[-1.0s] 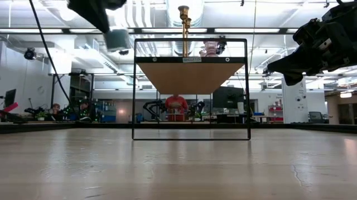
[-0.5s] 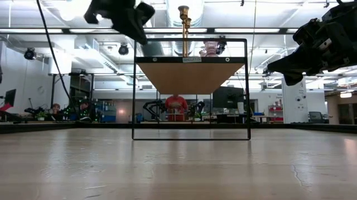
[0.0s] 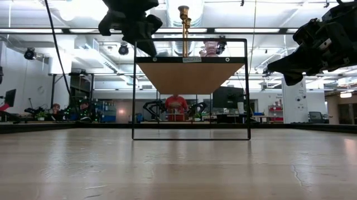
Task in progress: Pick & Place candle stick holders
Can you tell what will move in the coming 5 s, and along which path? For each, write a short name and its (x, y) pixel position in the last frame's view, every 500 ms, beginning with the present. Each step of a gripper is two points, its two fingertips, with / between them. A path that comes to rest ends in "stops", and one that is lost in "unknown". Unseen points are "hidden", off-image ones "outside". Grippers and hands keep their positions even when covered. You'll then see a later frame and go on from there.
robot's left gripper: (153, 52)/(152, 52) (154, 53)/(153, 53) (152, 46)/(150, 47) (121, 17)/(121, 17) (103, 20)/(103, 20) (101, 35)/(101, 35) (97, 45)/(97, 45) (89, 51)/(89, 51) (90, 54)/(90, 54) stops
robot's right gripper: (268, 67)/(268, 67) (268, 67)/(268, 67) (268, 67)/(268, 67) (268, 67)/(268, 67) (268, 67)/(268, 67) (268, 67)/(268, 67) (272, 38)/(272, 38) (273, 38)/(273, 38) (279, 39)/(279, 39) (278, 44)/(278, 44) (278, 44)/(278, 44)

